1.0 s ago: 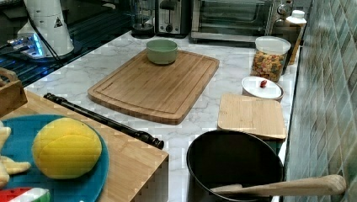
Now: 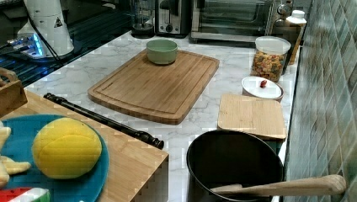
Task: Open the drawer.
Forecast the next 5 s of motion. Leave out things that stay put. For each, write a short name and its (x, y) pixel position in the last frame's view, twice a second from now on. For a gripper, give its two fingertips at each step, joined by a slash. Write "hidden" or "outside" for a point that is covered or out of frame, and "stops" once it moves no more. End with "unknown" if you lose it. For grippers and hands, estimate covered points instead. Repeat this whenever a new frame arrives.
wooden drawer with black handle: (57, 157) (57, 157) (57, 157) (57, 157) (57, 157) (57, 157) (59, 157) (61, 155) (79, 141) (100, 124) (117, 110)
black robot gripper: outside outside (105, 87)/(142, 81) (101, 102)/(139, 95) (107, 117)/(144, 107) (88, 119)/(126, 119) (78, 120)/(117, 125) (82, 119)/(121, 123) (102, 109)/(139, 112) (124, 97)/(157, 99) (139, 85)/(169, 86)

